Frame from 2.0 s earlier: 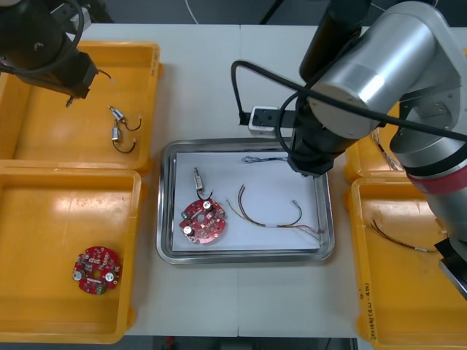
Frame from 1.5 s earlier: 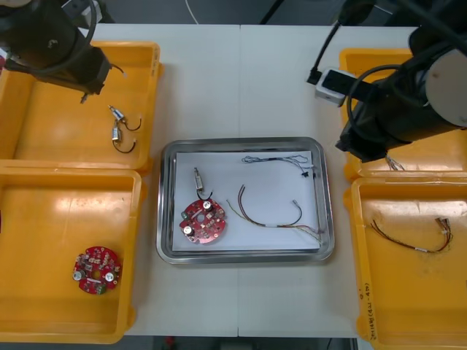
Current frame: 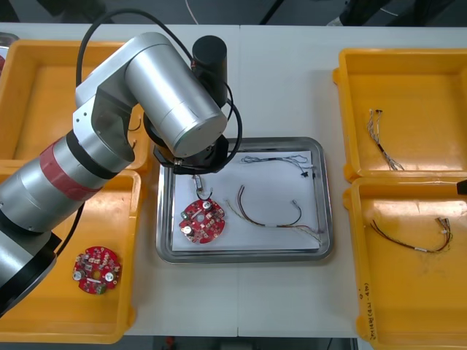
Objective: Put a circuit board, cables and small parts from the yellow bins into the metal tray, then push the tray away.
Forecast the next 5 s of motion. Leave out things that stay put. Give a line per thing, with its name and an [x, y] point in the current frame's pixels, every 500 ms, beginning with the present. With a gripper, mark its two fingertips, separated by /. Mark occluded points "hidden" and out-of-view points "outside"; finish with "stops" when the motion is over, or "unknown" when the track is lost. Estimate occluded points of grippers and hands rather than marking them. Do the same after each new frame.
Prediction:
robot's left gripper: [203, 165]/[195, 164] [217, 171]/[210, 170] [220, 176]/[213, 175] [220, 177]/[211, 176] [228, 177]/[205, 174] [223, 155]/[198, 155] [174, 128]/[146, 131] [117, 116]/[90, 120] [72, 126]/[45, 131] [42, 144]/[14, 148] [35, 160]/[7, 164]
robot's right gripper: [459, 190]/outside [460, 205]/outside [458, 209]/outside [457, 209]/outside [457, 209]/outside [451, 206]/outside [399, 214]/[423, 208] [345, 228]/[363, 212] [307, 246]/[319, 222] [258, 252]/[262, 225] [250, 265]/[249, 238]

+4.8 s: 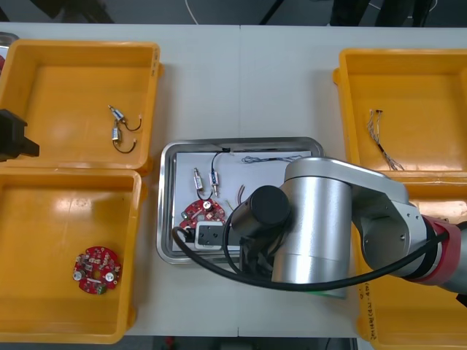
small metal cylinder with black wire: [215, 173] [215, 173] [215, 173] [215, 170] [213, 162] [211, 146] [213, 130] [216, 116] [221, 99] [224, 86] [222, 77]
metal tray with white liner: [245, 200] [245, 200] [245, 200] [244, 197] [241, 187] [239, 168] [240, 150] [241, 135] [244, 118] [246, 104] [245, 95]
round red circuit board: [203, 221] [203, 221] [203, 221] [202, 218] [200, 209] [199, 191] [201, 173] [203, 156] [207, 137] [209, 122] [206, 113]
small metal cylinder with black wire: [200, 184] [200, 184] [200, 184] [199, 181] [197, 172] [195, 156] [198, 140] [200, 125] [206, 107] [210, 92] [208, 84]
grey cable bundle: [279, 162] [279, 162] [279, 162] [279, 159] [276, 150] [272, 134] [274, 119] [276, 106] [280, 92] [283, 80] [280, 72]
multicoloured cable bundle: [271, 218] [271, 218] [271, 218] [270, 215] [267, 205] [265, 185] [267, 167] [267, 152] [270, 135] [271, 122] [269, 112]
robot's left gripper: [36, 154]/[7, 159] [37, 167]/[9, 171] [37, 172]/[10, 176] stops
robot's right gripper: [249, 259]/[250, 231] [250, 267]/[249, 242] [249, 268]/[248, 243] [245, 259]/[245, 252] [243, 250]/[243, 243] [242, 225]/[242, 218] [245, 204]/[245, 198] [245, 188]/[245, 182] [247, 168]/[247, 162] [249, 154]/[249, 149] [243, 144]/[244, 139]

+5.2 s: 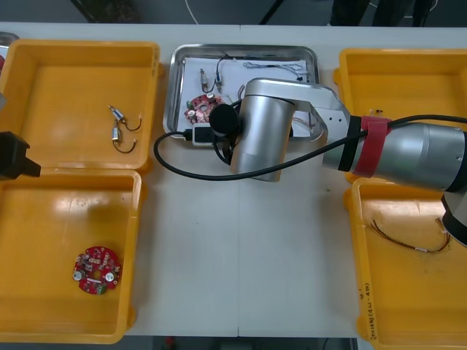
small metal cylinder with black wire: [220, 74] [219, 68] [223, 60] stops
metal tray with white liner: [244, 92] [244, 83] [247, 76] stops
round red circuit board: [205, 111] [206, 104] [211, 95] stops
small metal cylinder with black wire: [206, 81] [205, 75] [209, 66] stops
grey cable bundle: [277, 69] [274, 59] [278, 52] stops
multicoloured cable bundle: [268, 109] [268, 100] [271, 92] stops
robot's right gripper: [242, 141]/[242, 135] [243, 133]/[243, 128] [248, 122]/[248, 117] [247, 132]/[248, 110] [242, 145]/[246, 122] [264, 158]/[277, 135] [280, 162]/[300, 145] [354, 163]/[379, 154] [421, 179]/[448, 178] [451, 194]/outside outside

